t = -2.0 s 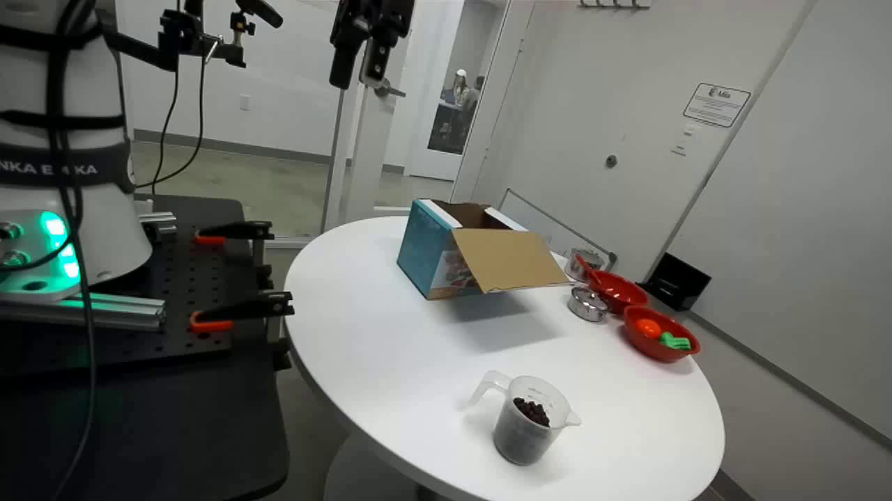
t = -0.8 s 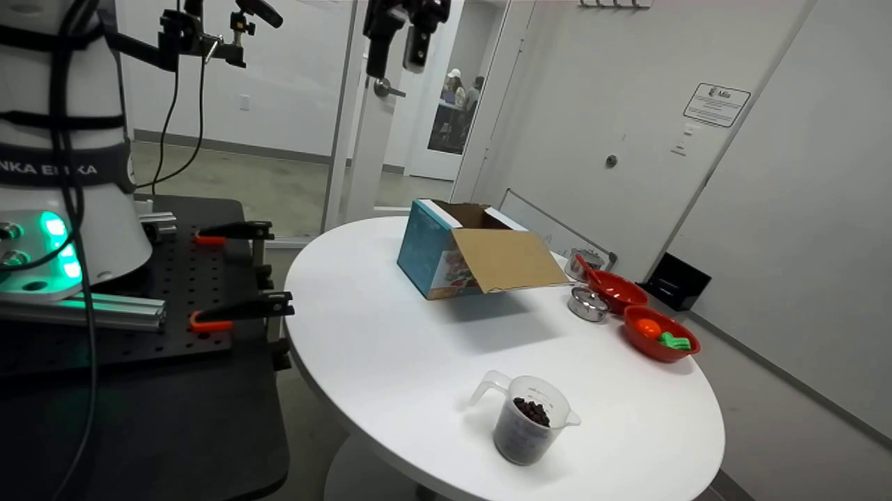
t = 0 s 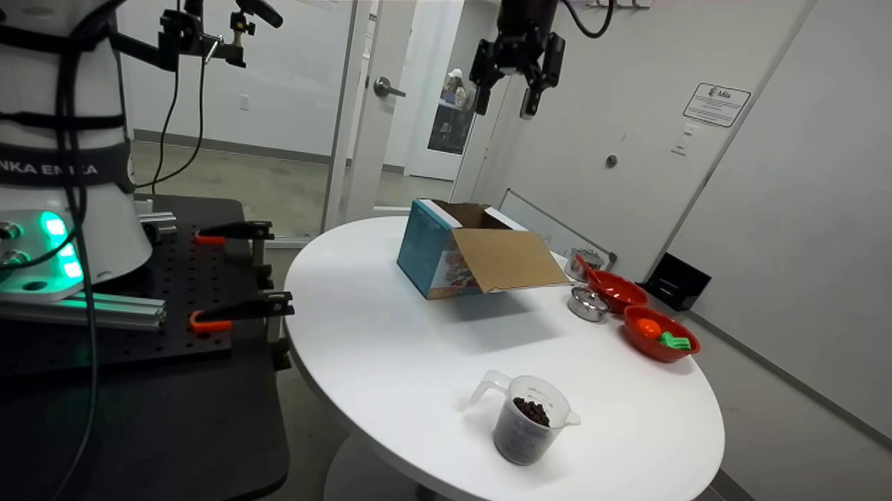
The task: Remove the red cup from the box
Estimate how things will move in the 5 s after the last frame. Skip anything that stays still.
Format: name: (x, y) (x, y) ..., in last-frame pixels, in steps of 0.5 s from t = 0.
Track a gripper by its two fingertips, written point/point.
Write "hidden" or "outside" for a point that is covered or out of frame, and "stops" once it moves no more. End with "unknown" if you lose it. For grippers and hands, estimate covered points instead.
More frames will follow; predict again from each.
gripper: (527, 120)/(484, 116) (524, 140)/(489, 128) (521, 144)/(487, 131) (510, 156)/(478, 143) (510, 178)/(480, 164) (513, 192)/(484, 177) (512, 193)/(483, 178) (505, 206)/(477, 190) (504, 227)/(476, 210) (505, 237)/(480, 219) (498, 237)/(475, 217)

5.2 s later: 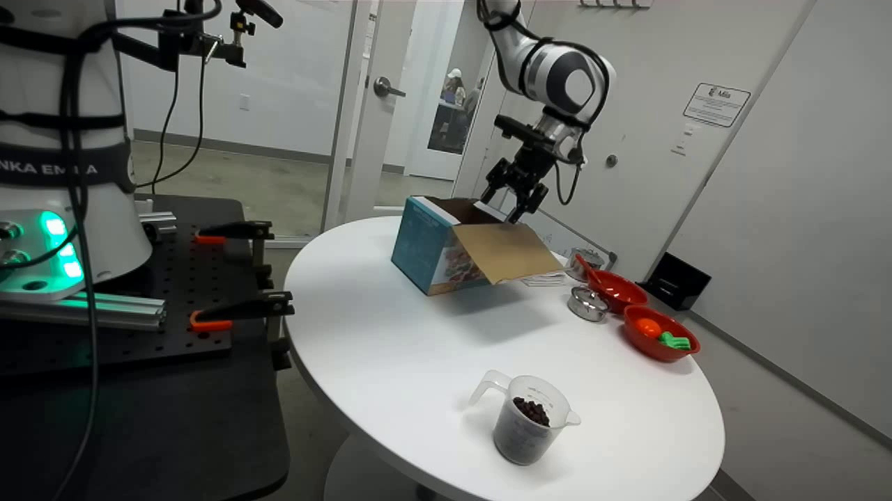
gripper: (507, 225)/(484, 206) (511, 187)/(487, 170) (484, 182)/(460, 164) (473, 204)/(451, 185) (481, 228)/(461, 209) (480, 230)/(460, 211) (484, 238)/(464, 219) (477, 244)/(460, 226) (469, 250)/(453, 231) (461, 250)/(453, 239) (456, 243)/(455, 241)

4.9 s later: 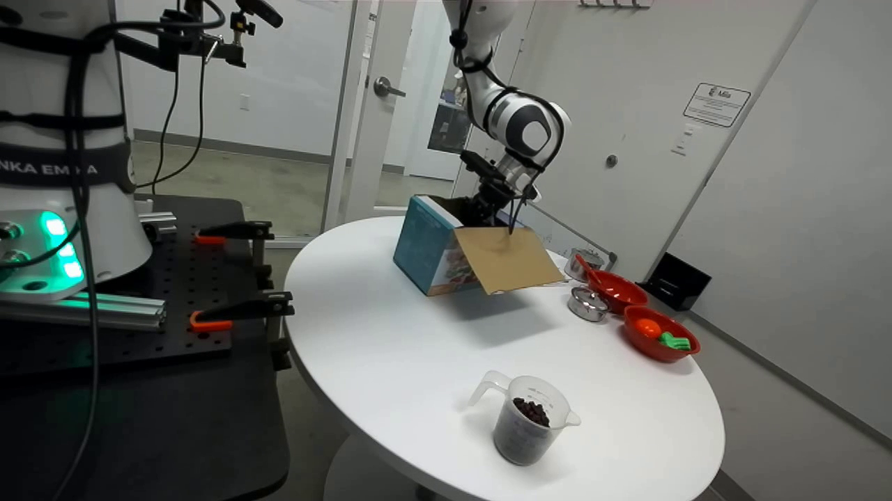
red cup: hidden hidden hidden hidden (478, 208) (485, 180) (490, 139) (481, 121) (472, 176) (458, 228) (436, 264)
small white ball: hidden hidden hidden hidden (486, 210) (495, 176) hidden hidden (468, 193) (456, 217) (435, 256)
gripper: (457, 244)/(455, 242) (456, 239)/(454, 238) (461, 230)/(460, 229) (462, 220)/(461, 219) (481, 189)/(480, 188) (485, 160)/(483, 160) (500, 113)/(500, 113) (492, 89)/(492, 91) (489, 146)/(490, 147) (469, 217)/(470, 217) (452, 246)/(453, 246)

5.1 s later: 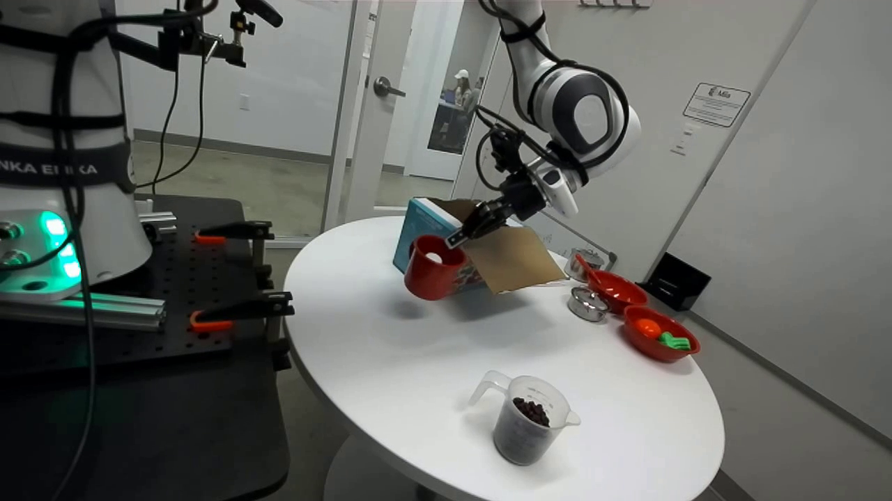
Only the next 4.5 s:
red cup: (433, 269) (411, 280) (404, 291) (404, 304) (405, 317) (406, 330) (403, 333) stops
small white ball: (432, 262) (415, 279) (411, 291) (411, 303) (410, 316) (410, 329) (401, 327) (391, 325) stops
gripper: (450, 248)/(450, 248) (428, 262)/(429, 262) (421, 273)/(422, 274) (429, 287)/(430, 287) (431, 303)/(432, 304) (430, 314)/(432, 315) (423, 308)/(433, 312) (415, 289)/(446, 301) (424, 261)/(460, 270) (433, 210)/(456, 215)

